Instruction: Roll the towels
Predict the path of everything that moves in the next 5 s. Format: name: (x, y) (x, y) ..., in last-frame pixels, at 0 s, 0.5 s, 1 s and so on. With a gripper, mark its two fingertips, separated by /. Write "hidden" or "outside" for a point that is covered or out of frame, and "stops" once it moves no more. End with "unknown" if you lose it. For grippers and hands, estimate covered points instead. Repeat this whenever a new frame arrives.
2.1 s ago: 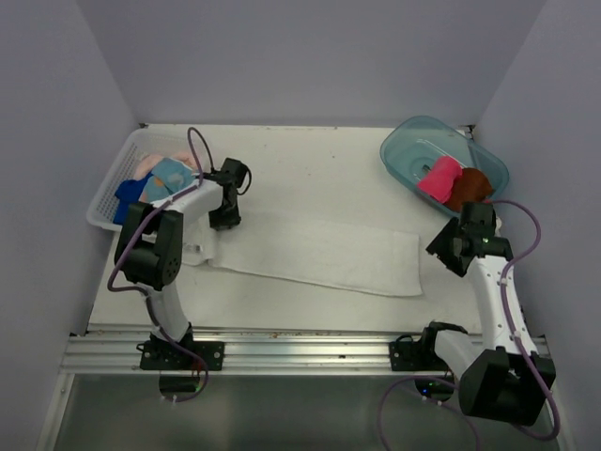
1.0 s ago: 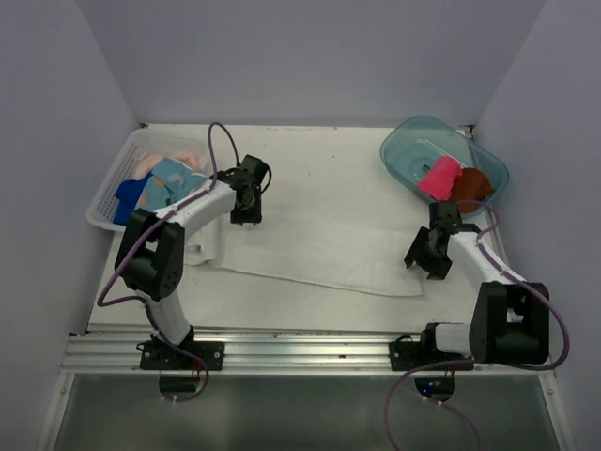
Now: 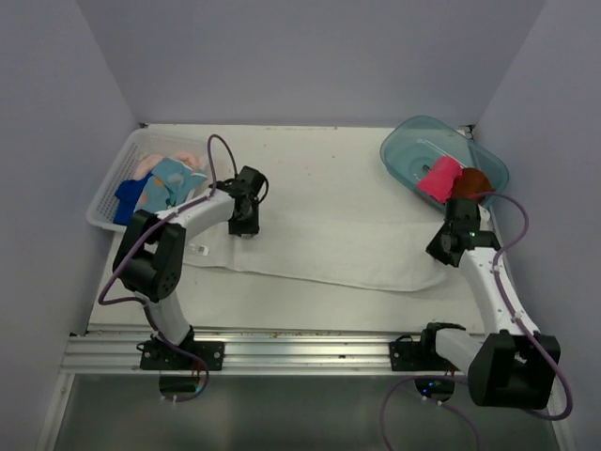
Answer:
white towel: (317, 249) (344, 253) (358, 261) (353, 260) (343, 259) (336, 260) stops
robot's left gripper: (243, 235)/(252, 235) (308, 249)/(317, 251) (346, 257)/(354, 260) (273, 223)/(282, 222) (250, 252)/(256, 251) (256, 255)/(260, 255) (259, 255)/(263, 254) (260, 255)/(263, 254) (259, 254)/(262, 254) (247, 238)/(253, 237) (280, 233)/(285, 234)
robot's right gripper: (434, 254)/(434, 254) (464, 238)/(464, 238) (452, 228)/(452, 228) (412, 212)/(412, 212) (360, 213)/(360, 213) (314, 225)/(314, 225) (292, 234)/(292, 234) (283, 237)/(283, 237) (271, 249)/(276, 248) (294, 234)/(308, 231) (375, 239)/(383, 240)

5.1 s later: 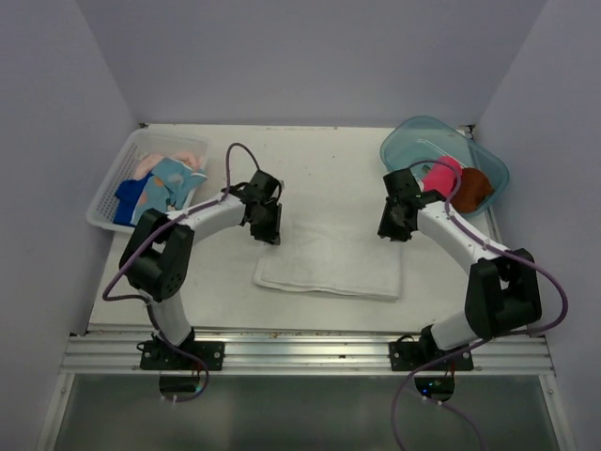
white towel: (332, 259) (323, 255) (319, 257) (321, 259) (319, 255) (317, 253) stops
robot's left gripper: (274, 241)/(278, 241) (275, 224)/(279, 223) (289, 200)/(293, 200) (282, 247)/(287, 248) (282, 239)/(286, 240) (281, 207)/(287, 208) (288, 250)/(294, 251) (283, 282)/(289, 284) (271, 275)/(286, 278) (264, 304)/(277, 305) (266, 311)/(278, 311)
robot's right gripper: (382, 236)/(389, 239) (381, 251)/(384, 252) (370, 278)/(380, 281) (365, 264)/(372, 264) (360, 279)/(361, 279) (355, 246)/(360, 246) (351, 264)/(356, 264) (347, 290)/(352, 290) (339, 290)/(350, 290) (341, 310)/(358, 310) (342, 316)/(355, 316)

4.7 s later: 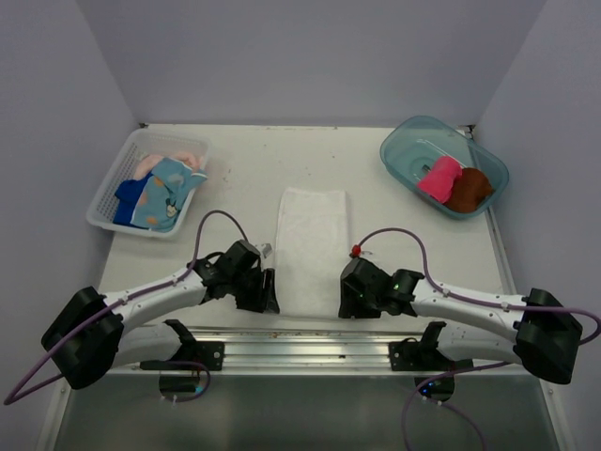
white towel: (313, 254) (313, 254) (313, 254) (313, 254) (313, 253) (314, 249) (315, 241) (316, 235) stops
robot's left gripper: (264, 309)/(278, 310) (267, 313)/(280, 313) (268, 316)/(281, 316) (271, 316)/(281, 316) (277, 313)/(278, 313) (284, 300)/(284, 300) (290, 265)/(290, 265) (288, 248)/(288, 248) (281, 252)/(281, 252) (263, 234)/(270, 233) (290, 243)/(294, 243)
robot's right gripper: (340, 314)/(355, 314) (342, 316)/(354, 316) (341, 316)/(350, 316) (342, 317)/(349, 317) (345, 318)/(347, 318) (351, 304)/(351, 304) (351, 273)/(351, 273) (351, 252)/(351, 252) (344, 245)/(344, 245) (344, 245)/(344, 245) (342, 237)/(353, 237)

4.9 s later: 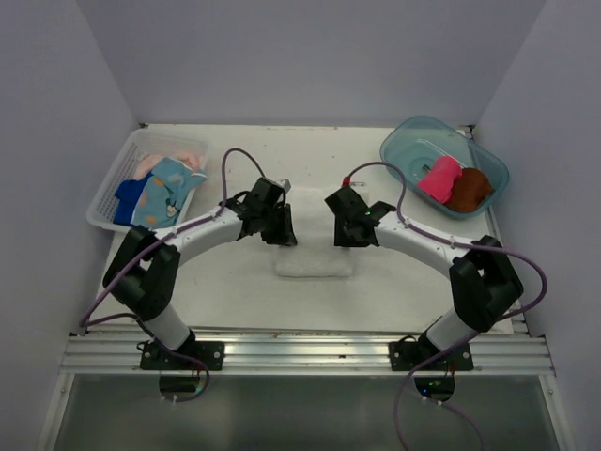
white towel: (315, 232) (315, 229) (305, 237) (291, 263) (291, 263) (291, 263) (291, 263) (288, 263) (288, 262) (293, 260) (298, 258)
robot's left gripper: (290, 242)/(295, 242) (293, 234)/(297, 234) (285, 249)/(288, 249) (276, 269)/(284, 270) (276, 266)/(296, 273) (285, 263)/(301, 269) (292, 268)/(302, 269) (296, 266)/(305, 267) (287, 256)/(301, 258) (296, 275)/(315, 288) (318, 290)/(338, 310)
robot's right gripper: (342, 241)/(352, 241) (340, 237)/(341, 237) (331, 235)/(331, 235) (323, 222)/(324, 221) (328, 252)/(346, 257) (315, 272)/(332, 284) (313, 266)/(329, 281) (307, 260)/(319, 272) (323, 267)/(325, 268) (334, 272)/(336, 274) (336, 271)/(339, 273)

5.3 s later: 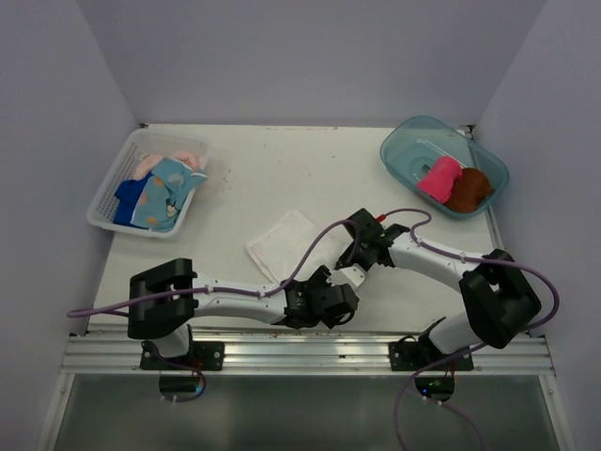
white towel: (300, 256) (301, 256) (304, 257) (306, 257) (307, 257) (306, 257) (307, 258) (307, 259) (309, 260) (315, 262) (318, 262)
robot's left gripper: (317, 289)/(335, 307) (316, 288)/(323, 294) (317, 282)/(317, 282) (320, 284)/(320, 284) (316, 282)/(316, 282) (314, 281)/(314, 281) (313, 280)/(313, 280) (307, 278)/(316, 274) (291, 244)/(307, 250) (317, 277)/(338, 300) (320, 283)/(338, 309)
robot's right gripper: (337, 271)/(340, 273) (339, 272)/(341, 274) (339, 269)/(342, 271) (341, 252)/(358, 265) (344, 258)/(360, 271) (332, 253)/(348, 266) (327, 251)/(340, 265) (329, 254)/(331, 256) (345, 261)/(349, 264) stops

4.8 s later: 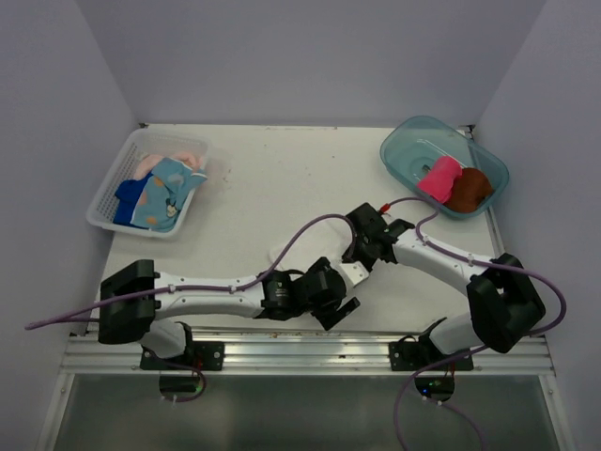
white towel: (317, 262) (318, 262) (320, 262) (326, 270) (331, 274) (333, 276) (334, 277) (335, 277) (336, 278) stops
robot's left gripper: (321, 285)/(339, 312) (317, 280)/(334, 304) (318, 281)/(328, 294) (326, 283)/(331, 288) (330, 286)/(334, 288) (330, 287)/(334, 289) (330, 287)/(334, 289) (318, 281)/(336, 289) (323, 259)/(345, 283) (325, 272)/(345, 300) (323, 273)/(340, 298)
robot's right gripper: (345, 262)/(349, 265) (345, 262)/(349, 265) (345, 262)/(351, 266) (344, 253)/(364, 268) (346, 263)/(368, 279) (350, 253)/(375, 272) (352, 255)/(372, 273) (357, 261)/(364, 268) stops

